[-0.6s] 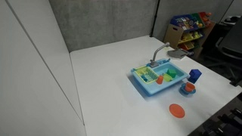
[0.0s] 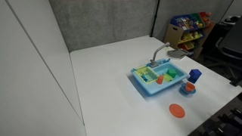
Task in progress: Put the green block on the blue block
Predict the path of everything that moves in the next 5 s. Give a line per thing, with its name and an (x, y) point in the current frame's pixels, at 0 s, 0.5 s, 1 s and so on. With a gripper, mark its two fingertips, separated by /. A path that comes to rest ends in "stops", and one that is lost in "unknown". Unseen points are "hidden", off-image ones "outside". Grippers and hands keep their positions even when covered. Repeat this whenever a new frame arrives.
gripper: outside outside/(238, 53) (226, 47)/(213, 51) (201, 49)/(189, 52) (186, 59)/(175, 61) (182, 63)/(171, 65) (183, 63)/(172, 64) (180, 64)/(169, 65) (179, 68)/(168, 69) (178, 70)/(168, 71) (177, 70)/(166, 71)

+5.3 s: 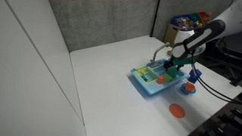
green block: (171, 73) (172, 73) (172, 69) (175, 60) (185, 60) (196, 61) (202, 62) (201, 65) (200, 67) (199, 69) (199, 69)
gripper: (177, 70)/(167, 71) (176, 72)/(168, 73) (174, 68)/(168, 68) (178, 59)/(172, 59) (189, 55)/(182, 55) (201, 57)/(194, 57) (207, 63)/(200, 63) (204, 65)/(198, 66) (203, 66)/(197, 67) (204, 67)/(197, 68) (206, 61)/(195, 63)

